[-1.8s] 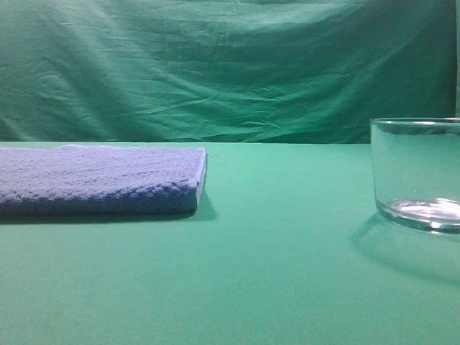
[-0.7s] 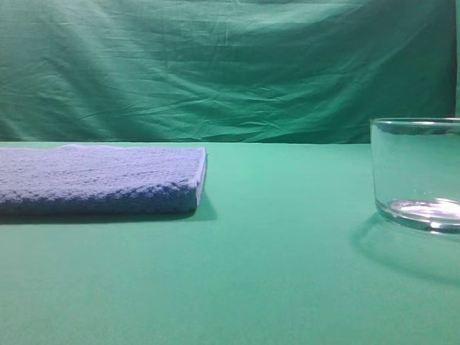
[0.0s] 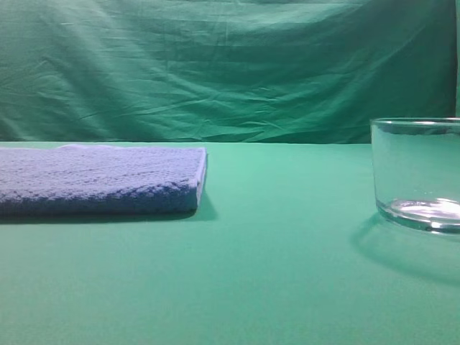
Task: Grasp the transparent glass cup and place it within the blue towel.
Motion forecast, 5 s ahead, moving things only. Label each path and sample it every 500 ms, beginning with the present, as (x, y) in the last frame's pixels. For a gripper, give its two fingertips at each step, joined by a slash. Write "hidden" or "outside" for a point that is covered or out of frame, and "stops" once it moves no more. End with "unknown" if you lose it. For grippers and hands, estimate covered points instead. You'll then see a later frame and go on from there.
transparent glass cup: (430, 174) (430, 174) (430, 174) (430, 174) (430, 174) (430, 174) (426, 173) (414, 167) (402, 156) (358, 113) (249, 41)

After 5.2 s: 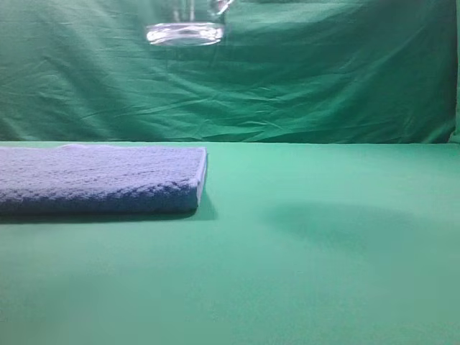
transparent glass cup: (185, 7) (70, 71) (31, 128) (33, 138) stops
black robot gripper: outside (107, 67)/(124, 69) (57, 126)/(78, 124) (37, 134)/(90, 128) outside outside outside outside outside outside outside

